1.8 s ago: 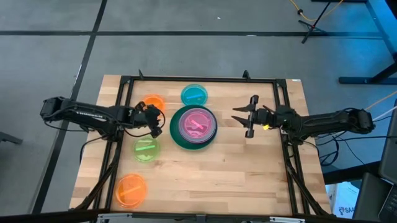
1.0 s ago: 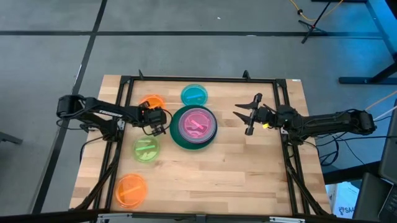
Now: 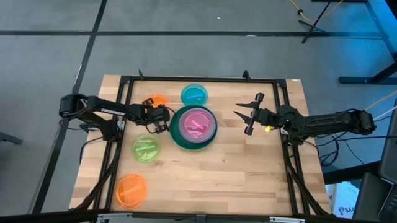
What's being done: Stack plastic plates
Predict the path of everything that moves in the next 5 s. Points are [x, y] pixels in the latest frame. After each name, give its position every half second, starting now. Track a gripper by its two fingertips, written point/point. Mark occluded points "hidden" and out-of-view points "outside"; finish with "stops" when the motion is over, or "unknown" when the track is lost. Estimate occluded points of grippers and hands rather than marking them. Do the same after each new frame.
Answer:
small orange plastic plate: [157, 104] [178, 112] [198, 121] [197, 123] stops
light green plastic plate: [146, 149] [146, 149] [146, 149] [146, 149] [146, 149] [146, 149] [146, 149] [146, 149] [146, 148] [144, 139] [160, 127]
robot's left gripper: [161, 114]/[161, 114] [181, 115]/[181, 115] [196, 131]/[196, 131] [197, 134]/[197, 134] [193, 131]/[194, 136] [178, 145]/[180, 150] [161, 152]/[165, 155] [157, 149]/[161, 152] [156, 149]/[159, 152] [151, 146]/[151, 146] [159, 135]/[160, 135]

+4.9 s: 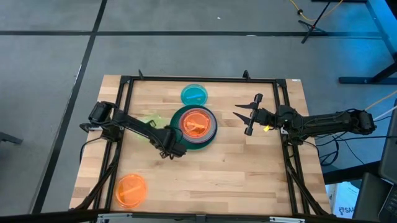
light green plastic plate: [154, 127] [180, 125] [197, 123] stops
robot's left gripper: [155, 137]/[155, 137] [178, 135]/[178, 135] [200, 137]/[200, 137] [197, 134]/[197, 134] [194, 134]/[194, 135] [193, 137]/[193, 141] [194, 122]/[196, 127] [188, 96]/[191, 100] [180, 85]/[184, 88] stops

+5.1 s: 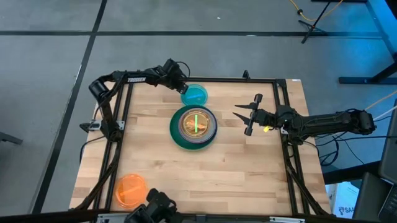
teal plastic plate: [194, 95] [194, 95] [194, 96] [195, 95] [194, 91] [196, 92] [198, 110] [197, 120] [196, 124] stops
robot's left gripper: [182, 86]/[185, 88] [183, 90]/[186, 91] [186, 92]/[188, 93] [186, 91]/[187, 91] [186, 81]/[186, 81] [188, 82]/[188, 82] [192, 98]/[192, 98] [192, 107]/[192, 107] [190, 110]/[191, 113] [171, 129]/[172, 132] [162, 146]/[164, 149]

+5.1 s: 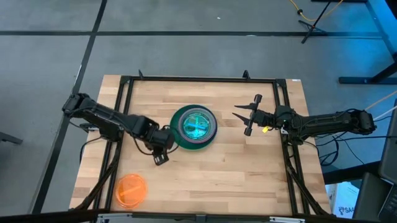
orange plastic plate: [131, 190] [131, 190] [131, 190] [131, 190] [131, 190] [131, 190] [131, 190] [132, 191] [134, 191] [142, 183] [159, 161]
robot's left gripper: [161, 149]/[162, 153] [147, 159]/[149, 163] [140, 170]/[141, 173] [144, 173]/[145, 177] [134, 178]/[134, 182] [135, 174]/[135, 178] [133, 172]/[133, 176] [132, 174]/[133, 178] [133, 175]/[133, 178] [135, 176]/[135, 176] [149, 165]/[149, 165]

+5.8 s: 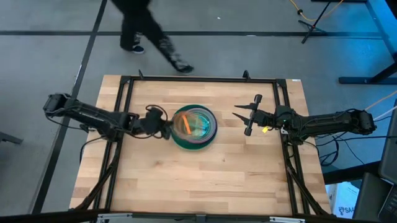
orange plastic plate: [187, 125] [193, 122] [195, 123] stops
robot's left gripper: [173, 123]/[173, 123] [181, 117]/[181, 117] [182, 119]/[183, 122] [182, 122]/[184, 125] [183, 125]/[183, 127] [168, 124]/[168, 124] [159, 119]/[159, 119] [157, 122]/[157, 122] stops
robot's right gripper: [233, 113]/[235, 106] [233, 113]/[234, 107] [233, 112]/[235, 106] [232, 113]/[235, 104] [233, 114]/[235, 107] [248, 115]/[248, 114] [249, 117]/[249, 117] [249, 115]/[249, 114] [250, 112]/[250, 112] [249, 119]/[249, 119] [249, 122]/[249, 122]

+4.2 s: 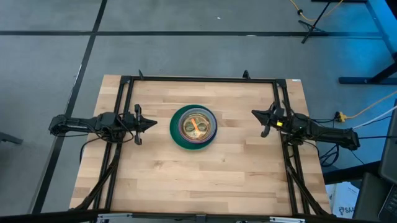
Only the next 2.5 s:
robot's right gripper: [251, 112]/[251, 112] [249, 122]/[249, 122] stops

